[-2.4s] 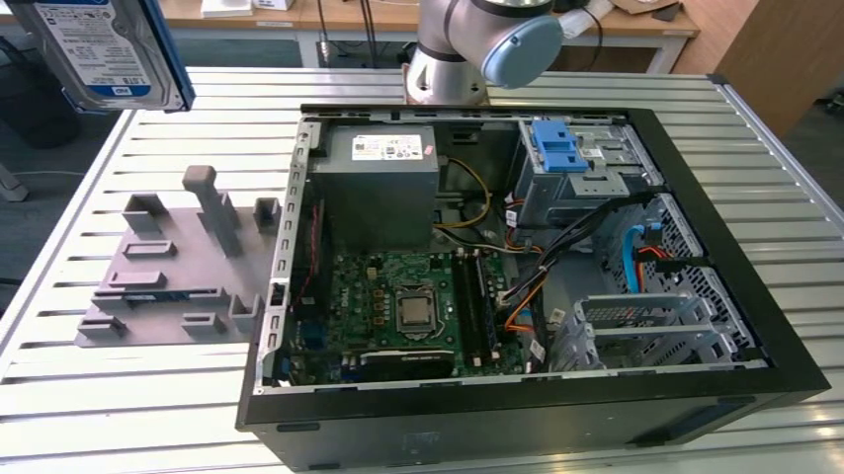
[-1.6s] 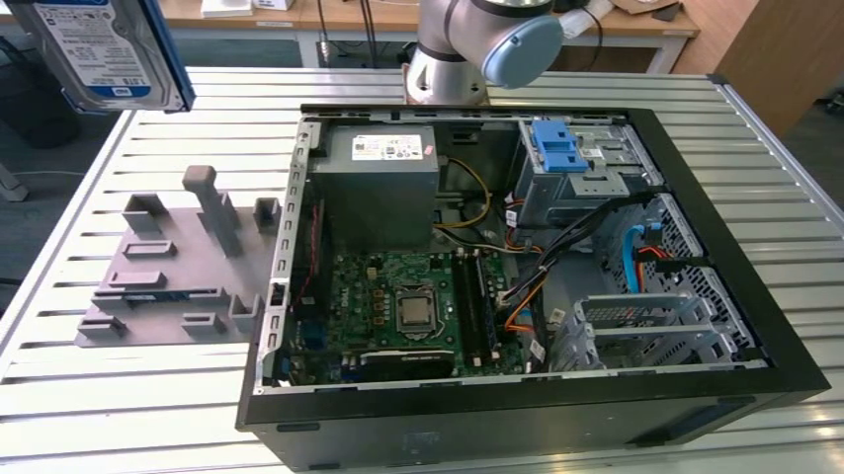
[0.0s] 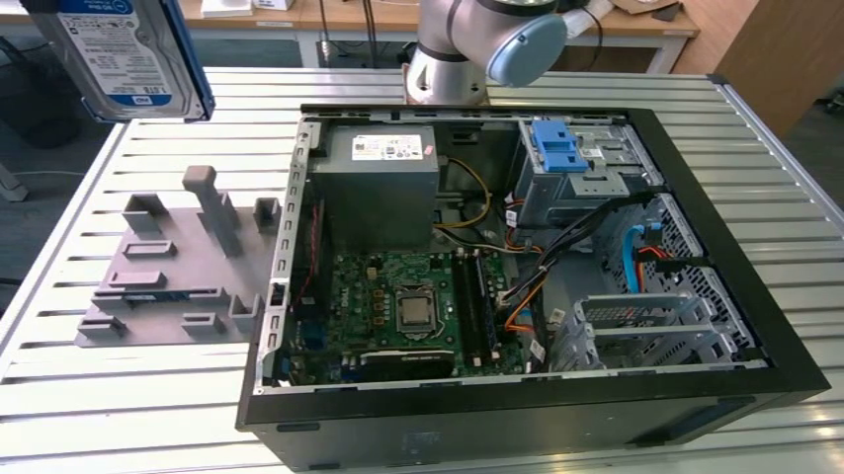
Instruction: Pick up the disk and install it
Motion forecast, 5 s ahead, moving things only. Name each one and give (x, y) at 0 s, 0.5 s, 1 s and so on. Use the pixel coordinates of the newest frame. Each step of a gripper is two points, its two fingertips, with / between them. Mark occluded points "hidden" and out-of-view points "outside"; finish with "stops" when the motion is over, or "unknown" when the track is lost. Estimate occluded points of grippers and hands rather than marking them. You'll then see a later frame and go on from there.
hard disk in blue caddy: (120, 46) (121, 47) (121, 49) (125, 52) (132, 54) (147, 55) (154, 56) (162, 57) (174, 58) (183, 59) (186, 61)
gripper: outside/(54, 13) outside/(56, 13) outside/(54, 15) (70, 2)/(54, 18) (83, 3)/(68, 19) (98, 4)/(84, 20) (103, 5)/(90, 21) (114, 6)/(101, 23) (127, 7)/(115, 24) (134, 8)/(122, 25) (137, 10)/(125, 27)

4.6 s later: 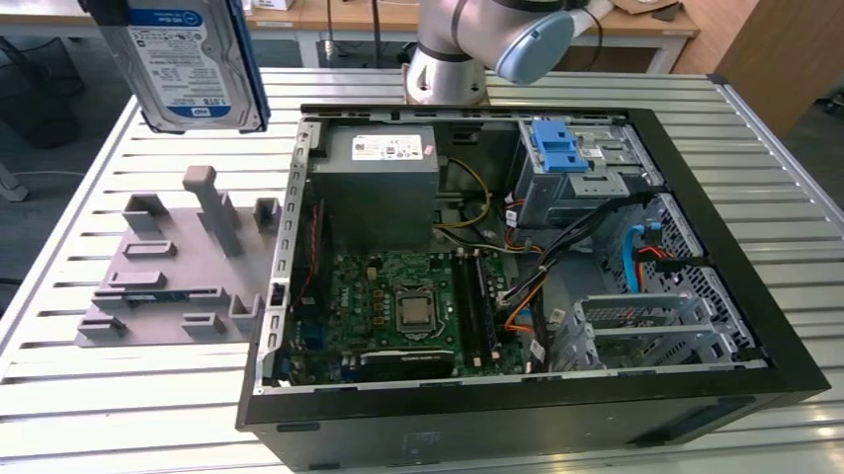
hard disk in blue caddy: (185, 59) (187, 61) (196, 64) (209, 66) (221, 68) (234, 70) (247, 73) (251, 78) (255, 84) (263, 87) (279, 91)
gripper: (135, 9)/(123, 25) (138, 11)/(126, 28) (146, 13)/(135, 30) (160, 15)/(149, 32) (177, 16)/(167, 33) (195, 18)/(186, 35) (201, 21)/(192, 39) (203, 26)/(194, 44) (205, 32)/(196, 50) (215, 36)/(207, 55) (232, 39)/(224, 58)

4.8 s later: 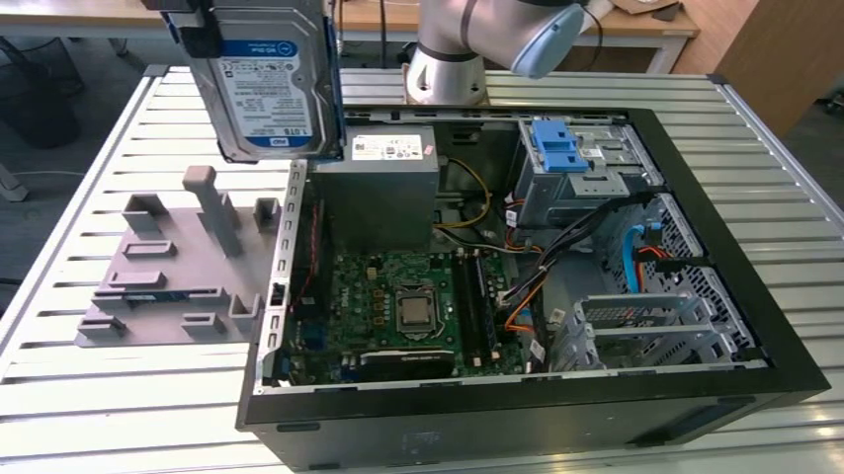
hard disk in blue caddy: (269, 90) (293, 92) (307, 91) (321, 91) (334, 93) (348, 94) (361, 96) (373, 99) (384, 104) (394, 109) (414, 111)
gripper: (224, 38)/(216, 57) (243, 40)/(236, 60) (259, 40)/(253, 59) (273, 40)/(268, 60) (289, 41)/(284, 62) (308, 43)/(304, 63) (322, 45)/(319, 65) (325, 51)/(323, 72) (330, 57)/(328, 78) (345, 61)/(343, 82) (370, 62)/(370, 84)

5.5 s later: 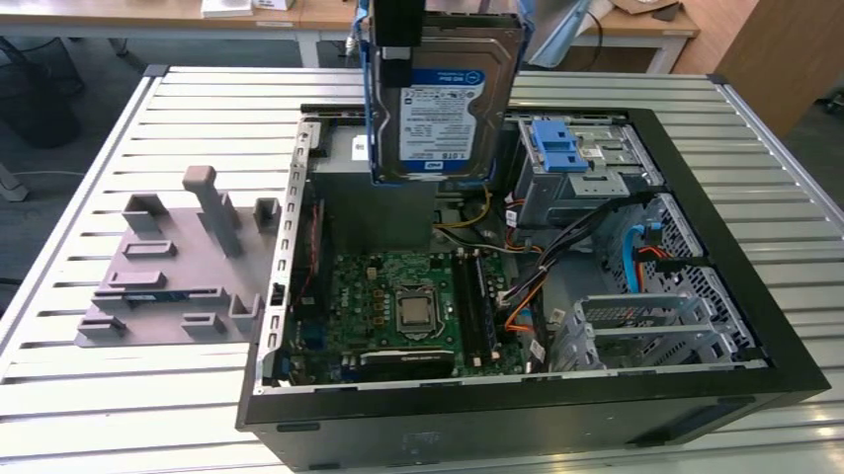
hard disk in blue caddy: (440, 112) (463, 112) (473, 112) (475, 112) (475, 112) (476, 114) (477, 121) (481, 136) (487, 148) (497, 155) (508, 162)
gripper: (396, 63)/(398, 85) (421, 64)/(424, 86) (431, 65)/(434, 86) (431, 65)/(434, 86) (431, 65)/(434, 86) (431, 65)/(435, 87) (433, 73)/(436, 96) (435, 87)/(438, 111) (437, 99)/(441, 125) (455, 103)/(460, 128) (471, 106)/(477, 132)

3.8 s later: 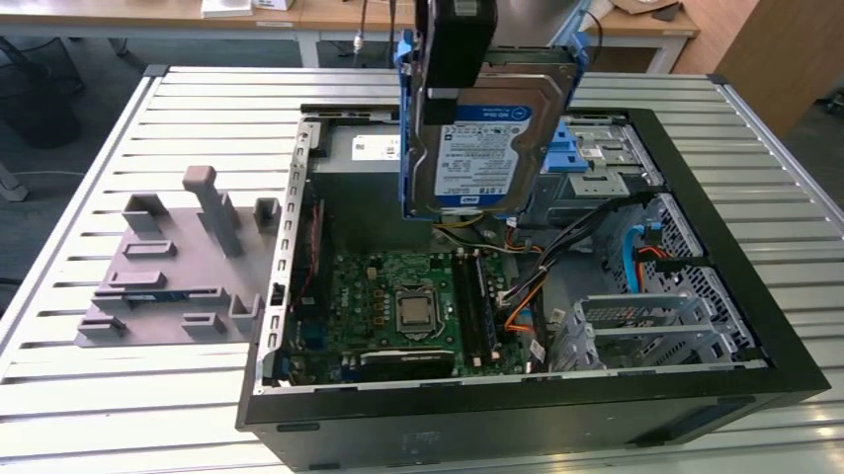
hard disk in blue caddy: (483, 145) (493, 152) (503, 159) (514, 166) (524, 174) (537, 179) (549, 185) (557, 194) (564, 204) (572, 213) (581, 225)
gripper: (436, 96)/(440, 120) (445, 102)/(449, 127) (469, 104)/(474, 130) (473, 112)/(479, 138) (476, 123)/(482, 151) (483, 130)/(490, 158) (498, 135)/(506, 164) (501, 149)/(509, 179) (513, 155)/(522, 185) (525, 164)/(534, 194) (529, 181)/(538, 213)

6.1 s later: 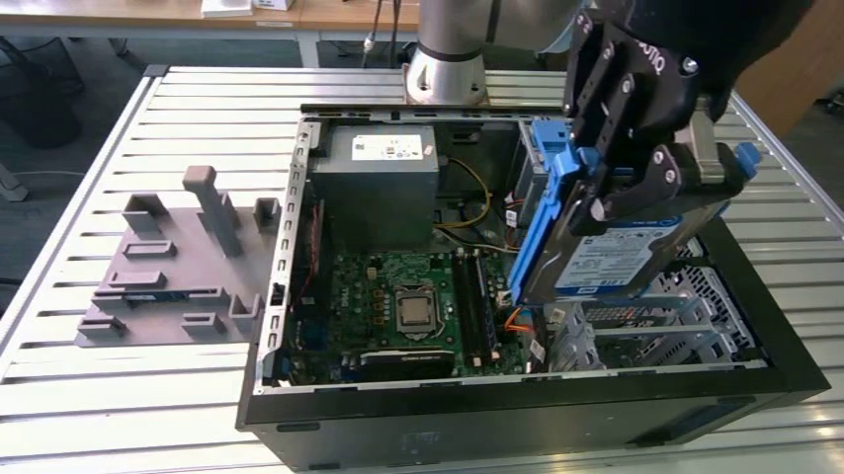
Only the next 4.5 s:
hard disk in blue caddy: (621, 241) (643, 243) (661, 244) (677, 245) (687, 245) (691, 248) (698, 248) (702, 250) (703, 256) (703, 262)
gripper: (573, 194)/(585, 227) (598, 196)/(611, 229) (617, 198)/(631, 230) (632, 199)/(647, 231) (643, 200)/(659, 232) (646, 202)/(662, 234) (654, 204)/(670, 235) (661, 206)/(677, 237) (662, 212)/(678, 244) (663, 218)/(679, 250)

